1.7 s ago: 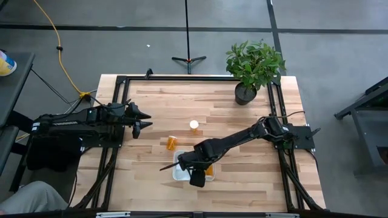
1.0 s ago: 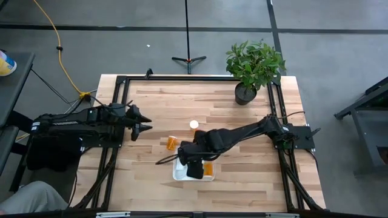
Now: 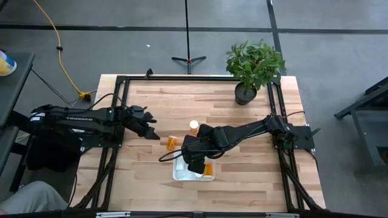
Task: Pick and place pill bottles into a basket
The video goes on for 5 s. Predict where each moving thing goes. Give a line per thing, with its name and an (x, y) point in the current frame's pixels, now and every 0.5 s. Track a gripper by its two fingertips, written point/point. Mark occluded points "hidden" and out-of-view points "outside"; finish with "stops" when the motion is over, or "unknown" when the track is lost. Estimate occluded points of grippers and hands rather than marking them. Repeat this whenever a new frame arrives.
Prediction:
orange pill bottle: (172, 143) (172, 143) (172, 143) (172, 143) (172, 143) (172, 143) (172, 143) (174, 143) (175, 144) (177, 143) (180, 144)
robot's left gripper: (157, 138)/(160, 139) (161, 144)/(163, 146) (162, 143)/(167, 146) (164, 140)/(170, 143) (165, 139)/(172, 142) (168, 141)/(174, 143) (167, 141)/(174, 144) (170, 142)/(177, 144) (172, 146)/(178, 150) (176, 145)/(178, 147) (182, 141)/(183, 144)
robot's right gripper: (193, 155)/(196, 145) (193, 156)/(196, 145) (194, 156)/(196, 145) (194, 157)/(196, 146) (194, 156)/(196, 145) (204, 144)/(207, 131) (212, 141)/(215, 127) (224, 143)/(230, 128) (227, 151)/(233, 137) (226, 153)/(232, 139) (226, 154)/(231, 141)

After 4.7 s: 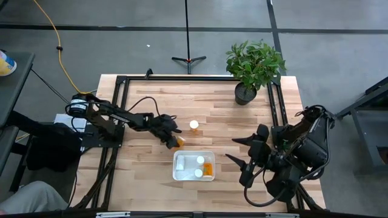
orange pill bottle: (178, 142) (181, 145) (183, 148) (186, 152) (189, 157) stops
robot's left gripper: (177, 144)/(180, 147) (184, 139)/(185, 142) (187, 149)/(184, 154) (187, 153)/(185, 159) (191, 159)/(190, 165) (192, 159)/(190, 165) (192, 160)/(191, 166) (192, 161)/(191, 168) (193, 158)/(191, 169) (195, 158)/(192, 169) (191, 147)/(189, 159)
robot's right gripper: (226, 153)/(232, 140) (226, 155)/(231, 141) (224, 153)/(229, 140) (224, 155)/(229, 141) (223, 156)/(228, 143) (223, 158)/(227, 145) stops

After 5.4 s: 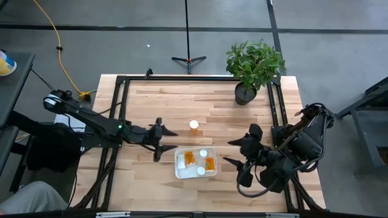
robot's left gripper: (178, 135)/(178, 147) (174, 126)/(176, 137) (178, 116)/(180, 129) (186, 118)/(187, 132) (190, 118)/(190, 132) (192, 114)/(191, 129) (193, 117)/(192, 132) (195, 117)/(195, 131) (195, 120)/(195, 134) (196, 121)/(196, 132) (196, 123)/(196, 132)

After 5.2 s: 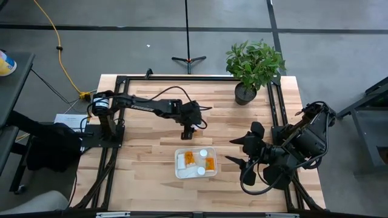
orange pill bottle: (193, 127) (198, 128) (198, 148) (199, 159) (201, 160) stops
robot's left gripper: (197, 123)/(196, 131) (200, 125)/(199, 133) (198, 146)/(195, 155) (200, 155)/(198, 164) (198, 154)/(196, 164) (207, 151)/(206, 163) (206, 132)/(205, 144) (178, 118)/(176, 127) (159, 112)/(158, 120) (149, 110)/(148, 118) (145, 104)/(144, 112)
robot's right gripper: (226, 156)/(230, 142) (226, 156)/(230, 142) (226, 157)/(230, 143) (226, 158)/(229, 144) (227, 160)/(229, 146) (227, 161)/(229, 146) (247, 153)/(250, 137) (261, 141)/(264, 125) (268, 122)/(269, 110) (260, 118)/(263, 109) (249, 119)/(251, 111)

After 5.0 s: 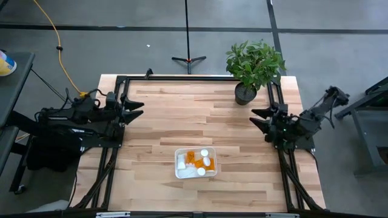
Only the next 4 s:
robot's left gripper: (145, 104)/(144, 112) (146, 105)/(146, 113) (147, 107)/(147, 115) (148, 106)/(148, 114) (147, 108)/(147, 116) (151, 111)/(151, 118) (153, 111)/(152, 118) (155, 115)/(155, 123) (156, 122)/(155, 131)
robot's right gripper: (249, 119)/(251, 111) (243, 114)/(244, 107) (240, 124)/(239, 121) (243, 128)/(243, 127) (246, 129)/(246, 129) (243, 130)/(243, 130) stops

